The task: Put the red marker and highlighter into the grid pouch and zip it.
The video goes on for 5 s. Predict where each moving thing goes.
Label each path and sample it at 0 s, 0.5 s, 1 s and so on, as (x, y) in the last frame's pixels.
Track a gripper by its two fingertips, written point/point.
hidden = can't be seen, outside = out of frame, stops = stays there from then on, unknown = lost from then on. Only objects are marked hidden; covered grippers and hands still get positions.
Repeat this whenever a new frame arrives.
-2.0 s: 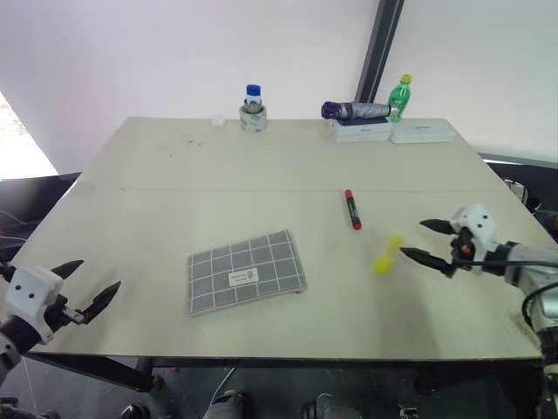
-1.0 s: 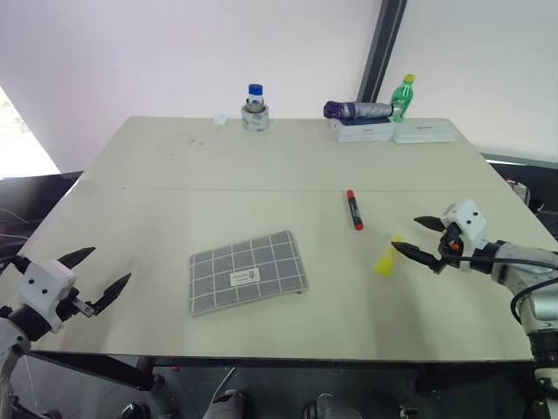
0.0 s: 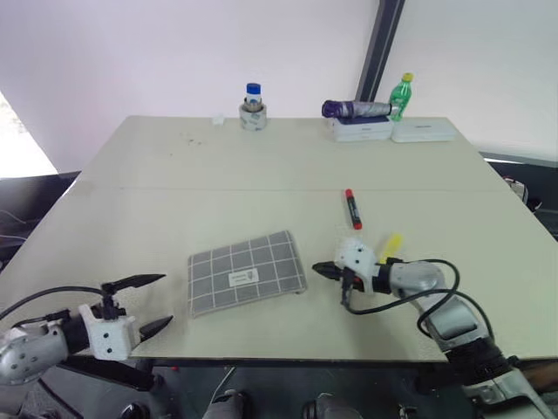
gray grid pouch: (247, 272) (247, 272) (241, 269) (240, 264) (234, 236) (241, 230) (248, 230) (256, 232) (270, 233) (275, 241) (274, 239)
left gripper: (167, 275)/(173, 316) (185, 270)/(190, 308) (197, 264)/(198, 306) (201, 283)/(200, 291) (195, 252)/(197, 256) (202, 249)/(205, 253) (209, 246)/(212, 250) (223, 245)/(226, 249) (239, 242)/(242, 247) (242, 237)/(245, 242) (243, 248)/(246, 252)
right gripper: (312, 265)/(312, 268) (304, 271)/(304, 273) (296, 267)/(296, 270) (296, 267)/(296, 270) (326, 225)/(312, 244) (309, 229)/(296, 248) (290, 236)/(285, 243) (275, 244)/(273, 247) (243, 251)/(243, 256) (236, 252)/(236, 256) (235, 258)/(235, 262)

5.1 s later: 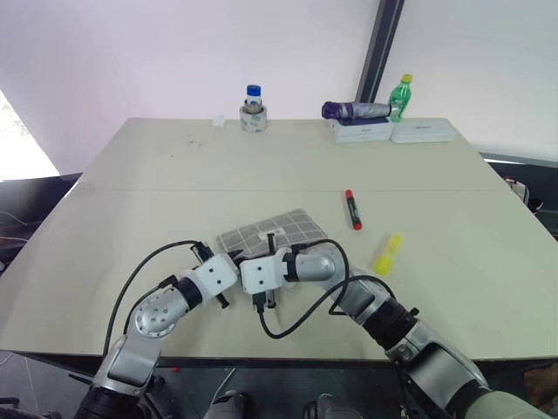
gray grid pouch: (274, 238) (270, 234) (266, 229) (264, 224) (261, 219) (260, 219) (259, 219) (261, 217) (268, 222) (275, 234) (274, 237)
yellow highlighter: (389, 255) (389, 255) (389, 255) (389, 255) (389, 255) (380, 223) (355, 202) (295, 244) (297, 241) (279, 249) (281, 239)
left gripper: (243, 250)/(246, 254) (239, 244)/(242, 249) (234, 241)/(237, 245) (229, 237)/(232, 242) (225, 234)/(228, 239) (225, 234)/(228, 239) (225, 233)/(228, 238) (226, 231)/(229, 237) (234, 237)/(236, 243) (246, 249)/(247, 256) (245, 242)/(247, 249)
right gripper: (235, 259)/(235, 264) (235, 253)/(236, 281) (285, 256)/(278, 280) (342, 259)/(325, 273) (398, 262)/(372, 266) (389, 230)/(371, 236) (367, 207)/(356, 217) (311, 247)/(303, 260) (309, 241)/(302, 254) (286, 241)/(285, 256) (286, 226)/(282, 260)

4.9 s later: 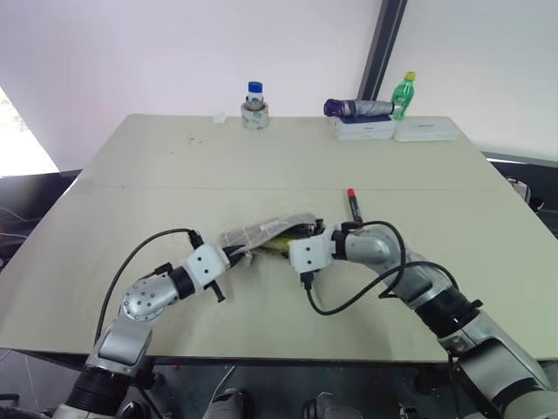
red and black marker: (354, 209) (354, 209) (354, 209) (354, 209) (354, 209) (354, 209) (327, 202) (313, 241) (303, 245) (296, 235) (276, 234)
left gripper: (245, 244)/(246, 251) (242, 239)/(244, 246) (237, 236)/(239, 242) (234, 234)/(236, 240) (234, 236)/(236, 243) (233, 237)/(236, 244) (234, 235)/(236, 241) (235, 233)/(238, 239) (235, 237)/(238, 243) (238, 237)/(240, 244) (248, 232)/(250, 238)
right gripper: (281, 237)/(280, 252) (329, 230)/(314, 258) (382, 236)/(355, 255) (414, 237)/(377, 251) (381, 213)/(351, 222) (359, 208)/(346, 212) (334, 203)/(328, 209) (322, 239)/(318, 248) (315, 242)/(310, 253) (297, 230)/(296, 238) (268, 230)/(267, 238)

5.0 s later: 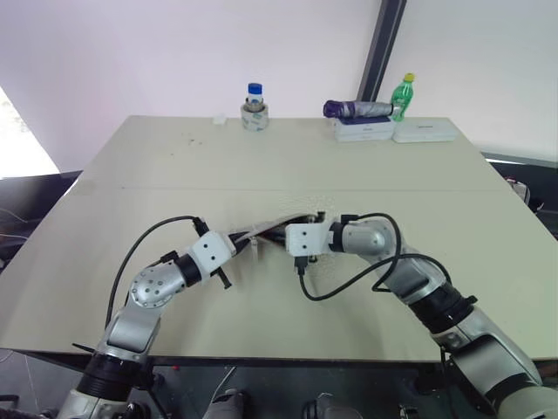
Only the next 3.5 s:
gray grid pouch: (277, 233) (283, 233) (289, 234) (292, 234) (290, 234) (273, 235) (262, 233) (255, 242)
left gripper: (248, 232)/(250, 238) (251, 234)/(253, 240) (255, 236)/(257, 242) (257, 236)/(260, 243) (255, 237)/(257, 243) (238, 240)/(239, 245) (212, 235)/(218, 245) (160, 226)/(186, 254)
right gripper: (268, 230)/(267, 238) (273, 232)/(271, 253) (271, 245)/(266, 259) (268, 250)/(262, 258) (266, 247)/(264, 252) (298, 254)/(296, 258) (329, 244)/(325, 251) (343, 226)/(327, 251)

